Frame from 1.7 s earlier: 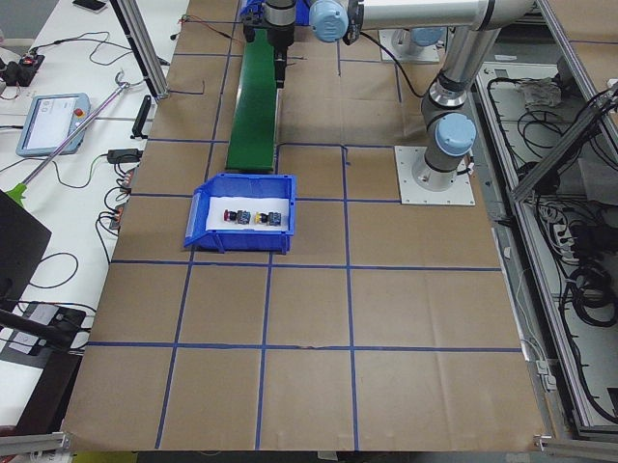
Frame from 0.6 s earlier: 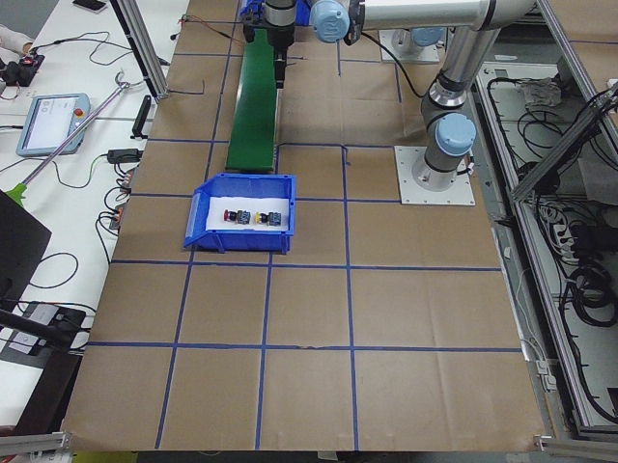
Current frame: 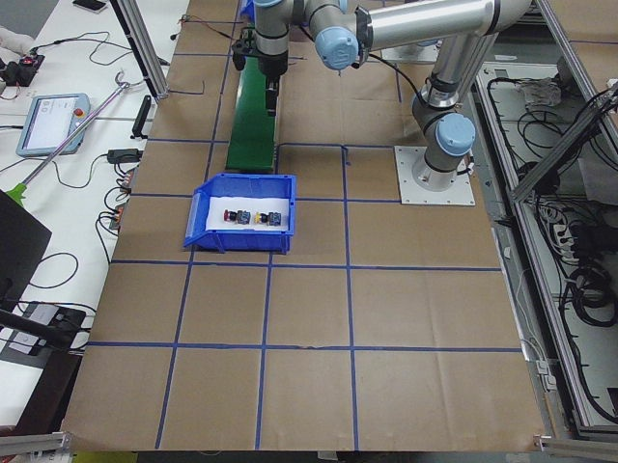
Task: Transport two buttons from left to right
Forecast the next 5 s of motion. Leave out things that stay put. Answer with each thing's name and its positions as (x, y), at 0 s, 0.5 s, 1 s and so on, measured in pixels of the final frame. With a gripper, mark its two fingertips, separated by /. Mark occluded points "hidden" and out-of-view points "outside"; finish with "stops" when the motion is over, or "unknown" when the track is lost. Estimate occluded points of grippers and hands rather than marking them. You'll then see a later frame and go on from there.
yellow push button: (268, 219) (268, 219) (268, 219) (268, 219) (268, 219) (268, 219) (262, 214) (256, 210) (251, 187) (246, 159) (244, 141)
robot's left gripper: (273, 116)/(275, 94) (277, 166)/(280, 141) (270, 199)/(273, 173) (264, 215)/(267, 190) (266, 227)/(269, 204) (271, 229)/(274, 207) (271, 226)/(272, 214) (261, 221)/(262, 210) (258, 203)/(259, 192) (252, 175)/(252, 164) (250, 137)/(249, 127)

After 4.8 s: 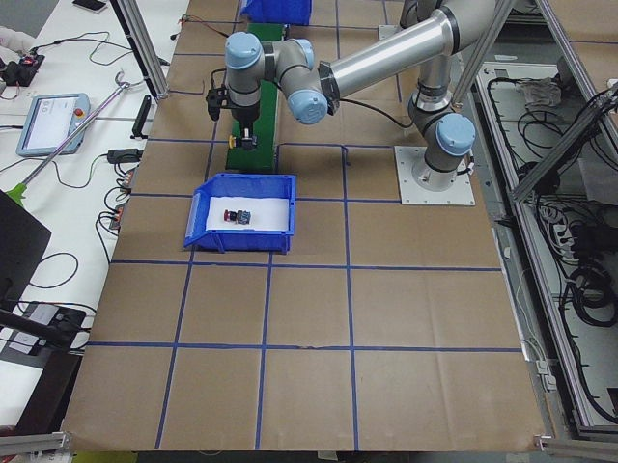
yellow push button: (242, 142) (247, 139) (251, 136) (253, 132) (254, 128) (254, 124) (255, 119) hidden hidden hidden hidden
robot's left gripper: (248, 149)/(248, 139) (253, 129)/(252, 120) (255, 140)/(255, 132) (252, 140)/(252, 125) (241, 122)/(240, 103) (236, 114)/(237, 95) (232, 143)/(235, 121) (236, 180)/(240, 157) (236, 202)/(241, 177) (229, 218)/(234, 194) (233, 227)/(237, 204)

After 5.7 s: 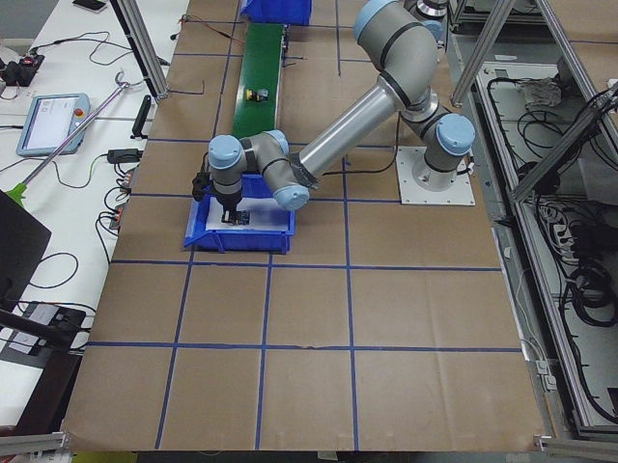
yellow push button: (257, 95) (257, 91) (258, 87) (258, 83) (259, 78) hidden hidden hidden hidden hidden hidden
red push button: (237, 217) (234, 205) (233, 190) (236, 162) (239, 134) (245, 130) (251, 138) (252, 135) (253, 131) (253, 127) (254, 122)
robot's left gripper: (232, 225)/(234, 213) (227, 216)/(229, 208) (230, 199)/(232, 190) (233, 181)/(235, 172) (234, 142)/(235, 134) (242, 136)/(242, 128) (247, 145)/(247, 138) (243, 143)/(243, 125) (246, 125)/(249, 105) (265, 97)/(269, 77) (272, 91)/(277, 71)
robot's right gripper: outside outside outside outside outside outside outside outside outside (290, 6)/outside (272, 19)/(274, 8)

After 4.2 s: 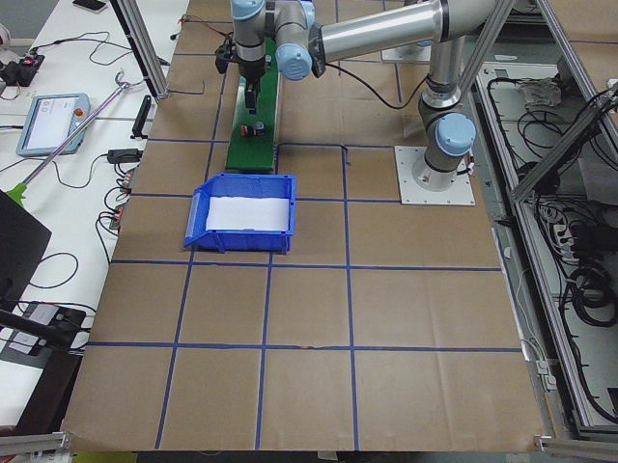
red push button: (253, 129) (253, 124) (254, 120) (254, 115) (255, 111) (255, 106) (256, 102) (256, 98) (256, 94) (257, 90) (257, 85)
robot's left gripper: (254, 113)/(257, 93) (270, 93)/(274, 73) stops
robot's right gripper: outside (280, 12)/outside (269, 28)/(271, 16) (258, 36)/(260, 25) (261, 43)/(264, 31) (266, 50)/(268, 39) (264, 46)/(265, 40) (258, 5)/(260, 0) outside outside outside

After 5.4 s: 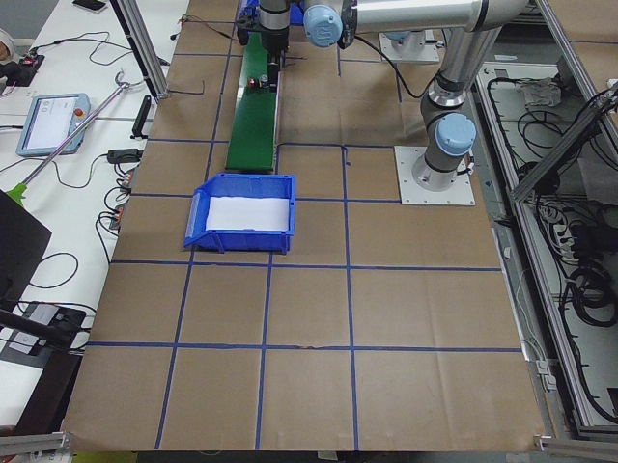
red push button: (258, 82) (258, 78) (259, 74) (260, 70) (260, 66) (261, 62) (261, 58) (261, 54) (262, 50) (262, 47) (263, 43)
robot's right gripper: outside (294, 6)/(295, 2) (293, 7)/outside outside outside outside outside outside (268, 3)/outside (266, 20)/(269, 8) (264, 31)/(267, 20)

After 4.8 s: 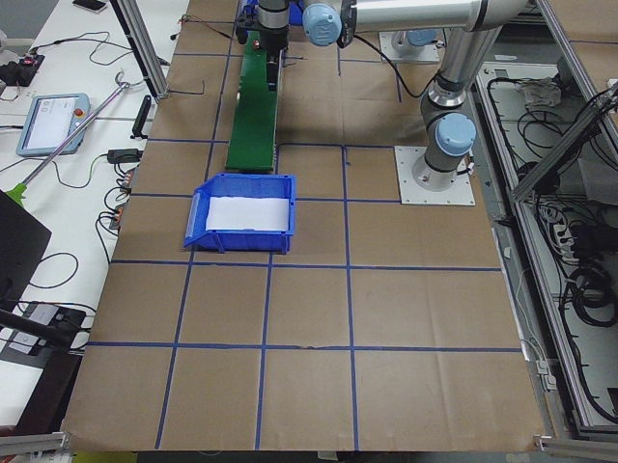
robot's right gripper: (264, 27)/(267, 16) (265, 37)/(268, 25) (266, 46)/(268, 35) (264, 40)/(265, 34) (260, 5)/outside outside outside outside (273, 7)/(275, 2) (270, 4)/outside outside

